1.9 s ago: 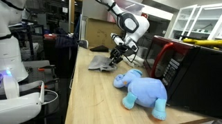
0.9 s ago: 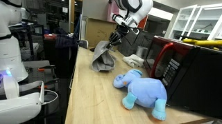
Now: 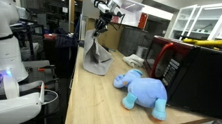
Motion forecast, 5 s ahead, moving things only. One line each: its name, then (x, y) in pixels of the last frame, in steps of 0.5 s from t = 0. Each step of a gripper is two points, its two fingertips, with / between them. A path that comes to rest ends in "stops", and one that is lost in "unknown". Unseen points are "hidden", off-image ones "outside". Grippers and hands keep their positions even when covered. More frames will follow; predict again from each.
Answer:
grey towel: (96, 56) (92, 64) (91, 64) (91, 64) (91, 64) (91, 64) (91, 64) (91, 64) (97, 65) (106, 65) (112, 65)
gripper: (95, 36)/(95, 36) (84, 33)/(81, 28) (97, 36)/(92, 29) (114, 54)/(110, 48) (115, 62)/(111, 57) (111, 66)/(106, 61) (109, 67)/(105, 63) (105, 65)/(104, 64) (110, 64)/(110, 64) (125, 67)/(124, 66) (132, 66)/(130, 65)

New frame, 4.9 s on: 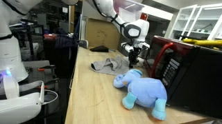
grey towel: (112, 65) (112, 65) (112, 65) (112, 65) (112, 66) (112, 66) (112, 66) (112, 65) (111, 64) (108, 62) (107, 62)
gripper: (131, 68)/(130, 67) (131, 61)/(127, 57) (130, 65)/(126, 60) (125, 67)/(125, 64) (116, 66)/(119, 63) (113, 70)/(118, 66) (113, 68)/(116, 66) (115, 62)/(115, 61) (111, 54)/(111, 53) (102, 47)/(102, 47) (96, 44)/(96, 44)

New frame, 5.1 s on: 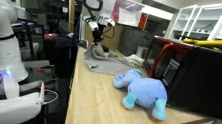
gripper: (96, 45)/(95, 43) (104, 47)/(99, 41) (110, 64)/(105, 57) (104, 58)/(100, 51) (99, 59)/(96, 53) (95, 59)/(94, 53) (95, 60)/(96, 54) (94, 60)/(96, 57) (95, 59)/(95, 59) (96, 50)/(96, 50) (92, 43)/(92, 43)

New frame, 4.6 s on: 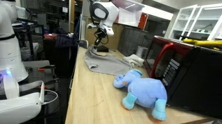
gripper: (95, 49)/(95, 48) (91, 42)/(91, 42) (92, 41)/(91, 38) (104, 55)/(98, 49) (110, 61)/(102, 55) (110, 61)/(102, 56) (105, 62)/(95, 56) (97, 63)/(86, 57) (96, 64)/(86, 59) (98, 62)/(88, 58) (100, 63)/(89, 60)

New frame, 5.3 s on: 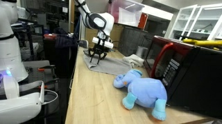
grey towel: (107, 64) (107, 64) (107, 64) (107, 64) (106, 64) (105, 65) (103, 65) (100, 66) (97, 68) stops
gripper: (98, 64)/(91, 62) (95, 64)/(94, 63) (95, 63)/(95, 63) (98, 64)/(92, 62) (96, 64)/(93, 64) (95, 64)/(95, 64) (85, 62)/(85, 62) (63, 61)/(56, 58) (76, 55)/(62, 48) (92, 48)/(79, 43) (90, 52)/(83, 50)

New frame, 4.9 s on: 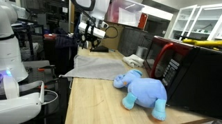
gripper: (91, 51)/(83, 49) (83, 53)/(82, 53) (80, 55)/(80, 55) (82, 55)/(82, 55) (83, 58)/(82, 58) (81, 57)/(81, 57) (80, 55)/(79, 55) (89, 53)/(81, 51) (99, 51)/(88, 47) (100, 52)/(90, 48) (104, 55)/(96, 51)

